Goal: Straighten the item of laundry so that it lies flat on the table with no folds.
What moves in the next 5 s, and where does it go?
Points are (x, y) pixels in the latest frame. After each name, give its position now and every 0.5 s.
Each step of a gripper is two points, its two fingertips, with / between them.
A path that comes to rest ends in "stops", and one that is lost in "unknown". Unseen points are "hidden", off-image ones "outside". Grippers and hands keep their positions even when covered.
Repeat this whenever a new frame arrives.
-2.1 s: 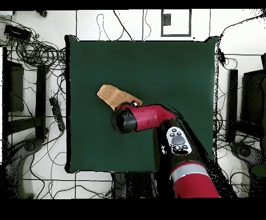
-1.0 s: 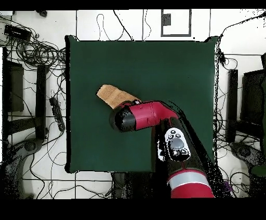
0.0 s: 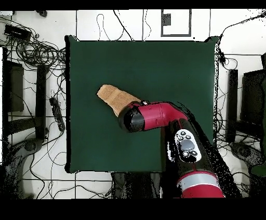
tan towel: (122, 104) (124, 106) (124, 106) (124, 107) (124, 108) (125, 108) (124, 110) stops
gripper: (137, 106)/(144, 104) (142, 109)/(150, 106) (142, 111)/(149, 108) (140, 112)/(148, 109) (137, 117)/(145, 114) (135, 119)/(143, 117) (134, 121)/(141, 119) (133, 122)/(138, 120) (135, 121)/(135, 121) stops

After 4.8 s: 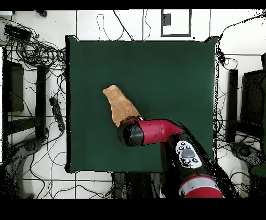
tan towel: (123, 111) (124, 112) (125, 114) (127, 115) (130, 115) (135, 113) stops
gripper: (135, 120)/(135, 120) (133, 120)/(133, 120) (126, 123)/(126, 123) (126, 125)/(127, 125) (127, 126)/(127, 126) (135, 124)/(135, 124) (131, 123)/(131, 123) (128, 123)/(128, 123) (126, 125)/(126, 125) (121, 126)/(128, 124) (119, 125)/(127, 123)

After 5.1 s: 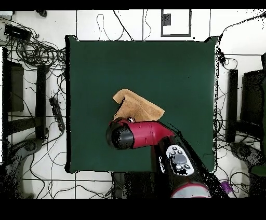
gripper: (120, 122)/(128, 120) (125, 121)/(134, 119) (135, 117)/(144, 115) (138, 110)/(147, 108) (134, 105)/(142, 103) (128, 103)/(137, 100) (126, 94)/(134, 92) (125, 88)/(133, 86) (130, 88)/(139, 86) (146, 82)/(155, 80) (153, 81)/(162, 79)

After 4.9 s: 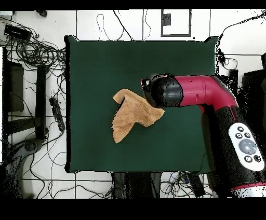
gripper: (153, 81)/(162, 79) (158, 82)/(167, 79) (154, 83)/(163, 81) (149, 87)/(158, 85) (147, 89)/(156, 86) (147, 90)/(155, 88) (147, 92)/(155, 89) (145, 96)/(153, 93) (144, 102)/(152, 99) (146, 103)/(154, 100) (146, 105)/(153, 102)

